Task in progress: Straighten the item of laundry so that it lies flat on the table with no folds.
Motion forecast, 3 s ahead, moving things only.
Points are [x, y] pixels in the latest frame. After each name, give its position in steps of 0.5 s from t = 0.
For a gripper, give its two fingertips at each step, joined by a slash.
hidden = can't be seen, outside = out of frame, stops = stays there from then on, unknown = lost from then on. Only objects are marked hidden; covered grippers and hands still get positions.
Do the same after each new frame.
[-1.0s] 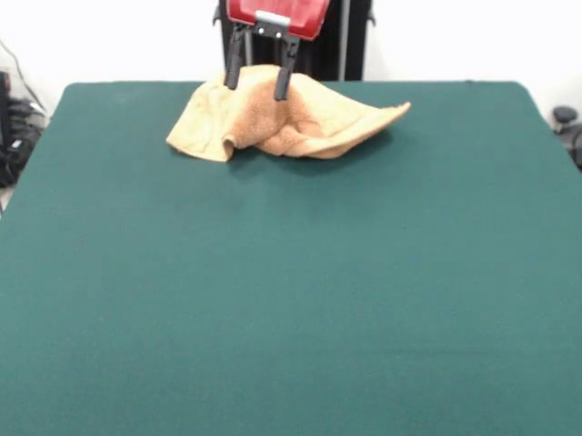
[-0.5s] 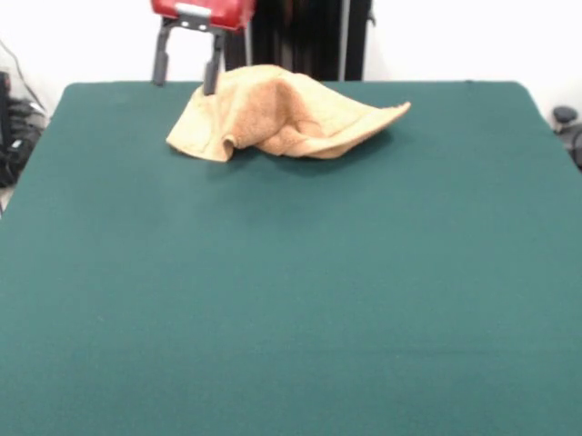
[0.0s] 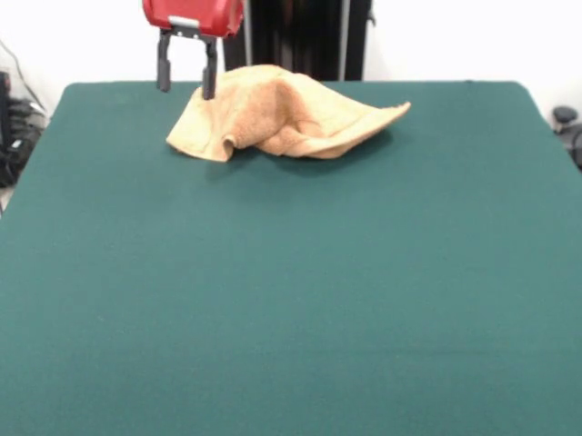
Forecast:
orange towel: [276, 115] [276, 115] [276, 115] [275, 118] [272, 123] [270, 127] [268, 130]
gripper: [194, 95]/[162, 88] [239, 99]/[210, 94] [273, 102]/[244, 99] [294, 115]/[265, 115] [307, 142]/[279, 143] [301, 154]/[273, 156] [305, 158]/[275, 163]

